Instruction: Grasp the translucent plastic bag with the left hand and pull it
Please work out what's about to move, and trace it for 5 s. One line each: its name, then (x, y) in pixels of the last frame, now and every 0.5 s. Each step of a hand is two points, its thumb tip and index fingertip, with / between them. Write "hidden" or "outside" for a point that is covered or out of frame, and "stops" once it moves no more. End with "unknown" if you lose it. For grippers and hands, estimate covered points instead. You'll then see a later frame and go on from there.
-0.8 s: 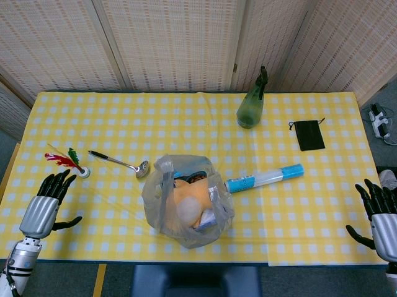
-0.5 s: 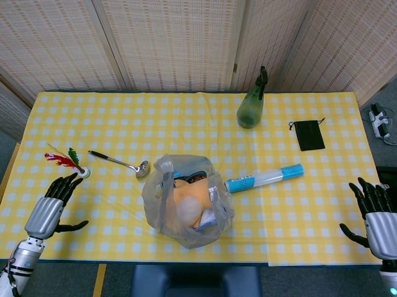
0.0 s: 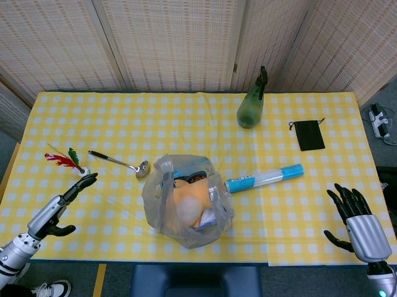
left robot hand: (75, 228)/(96, 179) (68, 227)/(121, 179) (82, 221)/(141, 182) (98, 215)/(160, 185) (120, 213)/(177, 191) (135, 207)/(186, 189) (130, 203)/(178, 182) (121, 203)/(172, 177) (132, 208)/(179, 185) (145, 215)/(187, 199) (154, 226)/(195, 209)

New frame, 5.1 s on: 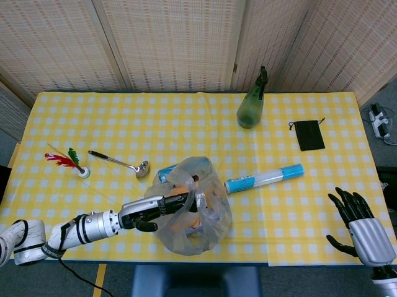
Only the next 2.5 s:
left robot hand: (156, 228)/(197, 210) (177, 233)/(227, 212) (197, 226)/(239, 222) (206, 235)/(226, 236) (208, 221)/(197, 225) (196, 196)/(184, 205)

